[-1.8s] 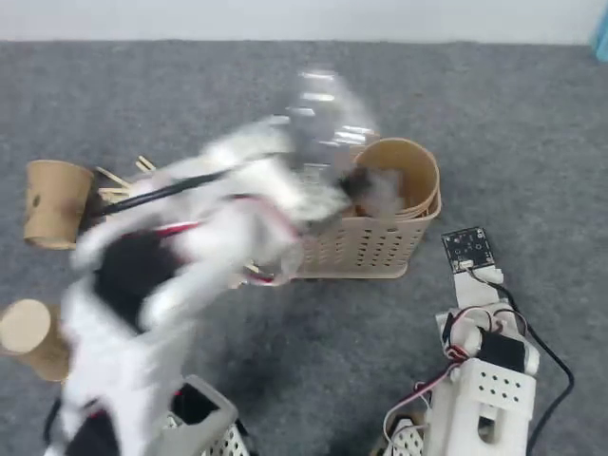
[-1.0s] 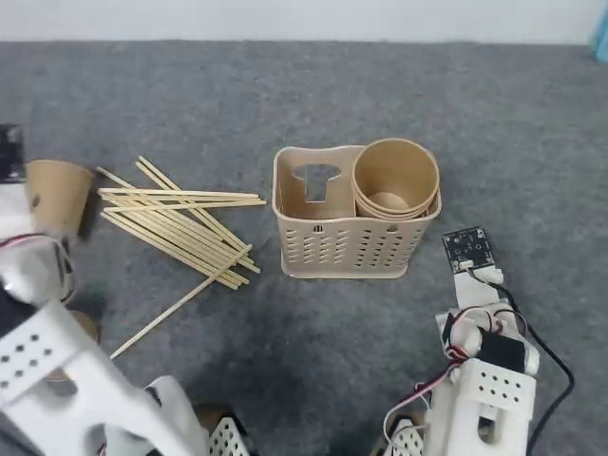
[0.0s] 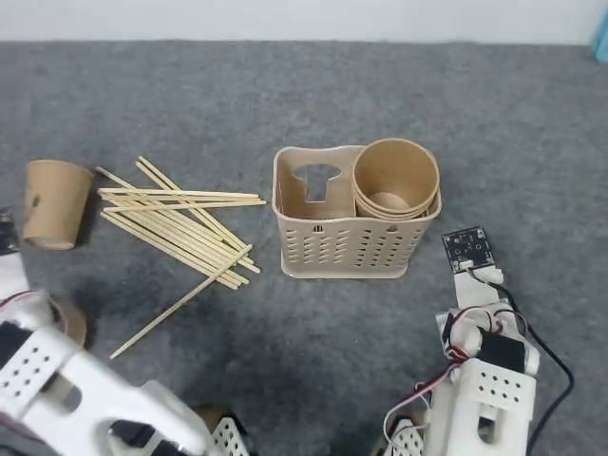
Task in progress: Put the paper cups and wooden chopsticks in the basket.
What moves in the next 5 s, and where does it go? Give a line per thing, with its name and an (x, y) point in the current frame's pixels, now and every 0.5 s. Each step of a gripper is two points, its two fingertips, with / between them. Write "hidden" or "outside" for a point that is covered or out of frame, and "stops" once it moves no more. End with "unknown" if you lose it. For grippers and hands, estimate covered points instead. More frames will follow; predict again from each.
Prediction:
brown paper cup: (40, 334) (25, 353) (11, 371) (2, 382) hidden hidden hidden hidden hidden hidden (58, 269)
left gripper: (24, 333)/(52, 325) outside outside outside outside outside outside outside outside outside (50, 284)/(60, 276)

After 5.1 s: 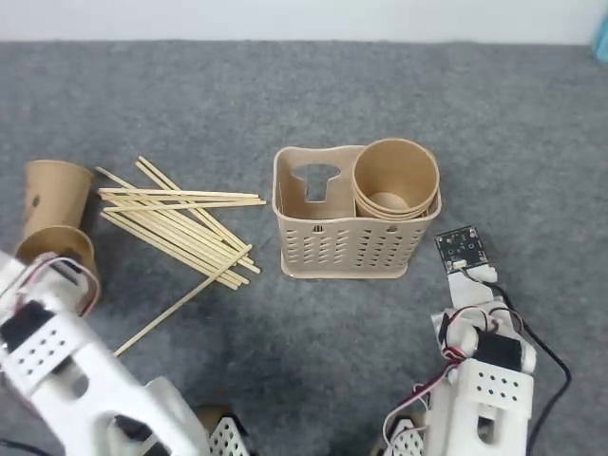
brown paper cup: (58, 269) (58, 274) (58, 274) (58, 274) (58, 274) (58, 274) (42, 268) (21, 236) (119, 195) (246, 154) (351, 125)
left gripper: (49, 284)/(61, 276) (8, 306)/(29, 290) (47, 283)/(81, 256) (55, 281)/(98, 258) (63, 279)/(116, 260) (71, 286)/(104, 282) (60, 274)/(76, 274) (48, 235)/(60, 235) (141, 203)/(152, 205) (261, 175)/(270, 179) (358, 151)/(368, 158)

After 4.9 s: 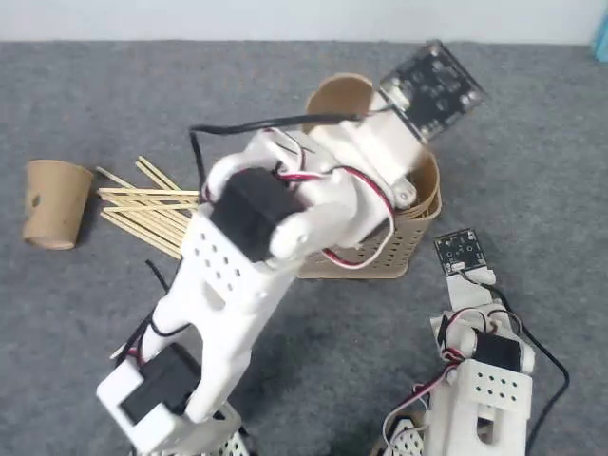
brown paper cup: (348, 122) (364, 138) (381, 155) (398, 172) stops
brown paper cup: (56, 203) (56, 203) (56, 203) (56, 203) (56, 203) (56, 203) (56, 203) (56, 203) (56, 205) (45, 236) (27, 287)
left gripper: (357, 152)/(365, 158) (360, 147)/(380, 161) (363, 142)/(395, 163) (366, 138)/(409, 166) (197, 91)/(272, 112) (32, 111)/(95, 91) (32, 142)/(76, 127) (40, 155)/(76, 142) (48, 172)/(71, 164) outside outside

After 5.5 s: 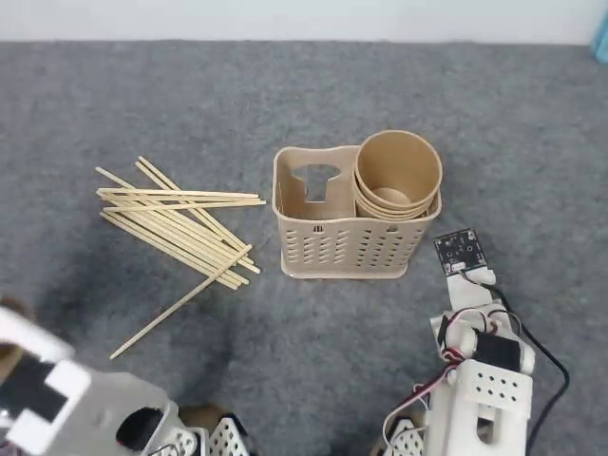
brown paper cup: (9, 337) (18, 339) (17, 341) (15, 337) (9, 323) (13, 299) (50, 207) (160, 80) (269, 102) (378, 123) (386, 142)
left gripper: outside outside outside outside outside outside (22, 215)/(30, 210) (126, 99)/(136, 95) (235, 111)/(245, 109) (344, 123)/(353, 123) (355, 141)/(366, 140)

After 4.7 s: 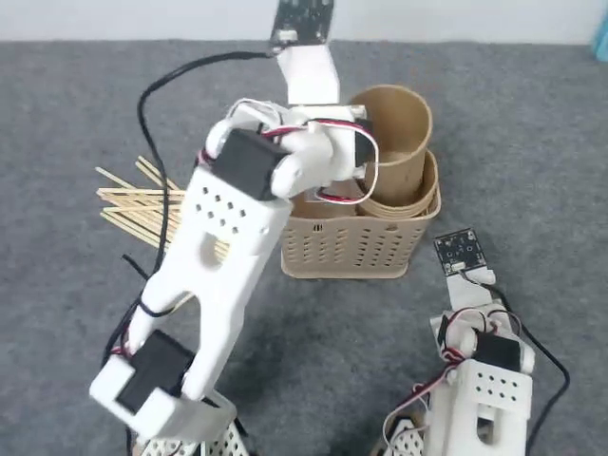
brown paper cup: (389, 143) (385, 141) (395, 165) (397, 170) stops
left gripper: (359, 142)/(369, 142) (352, 140)/(364, 139) (276, 126)/(320, 123) (130, 166)/(157, 149) (100, 196)/(123, 176) (99, 207)/(122, 184) (102, 208)/(123, 187) (102, 205)/(120, 186) (106, 203)/(119, 191) (98, 205)/(113, 190) (97, 205)/(112, 190)

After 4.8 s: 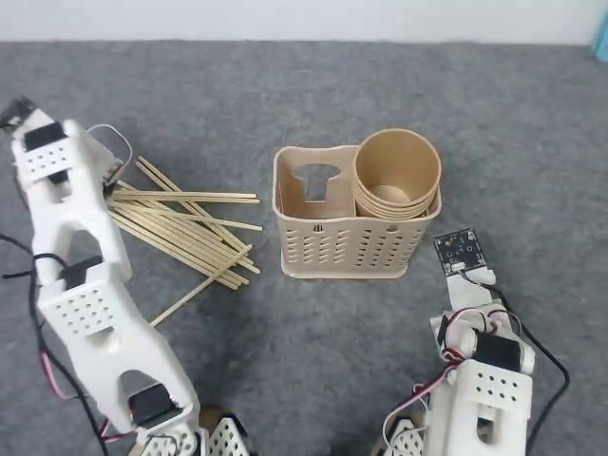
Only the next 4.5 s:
wooden chopstick: (182, 216) (177, 222) (154, 251) (135, 255) (106, 252) (86, 254) (106, 228) (157, 134) (253, 98) (287, 160)
wooden chopstick: (176, 194) (174, 205) (166, 249) (163, 256) stops
wooden chopstick: (179, 199) (175, 210) (161, 256) stops
wooden chopstick: (181, 302) (183, 308) (188, 333) (188, 345) stops
left gripper: (94, 205)/(109, 190) (100, 205)/(113, 192) (97, 203)/(103, 197) (70, 202)/(76, 196) (39, 194)/(46, 188) (19, 192)/(25, 187) (26, 145)/(35, 138) (67, 30)/(79, 25) (196, 0)/(208, 0) (253, 81)/(267, 77)

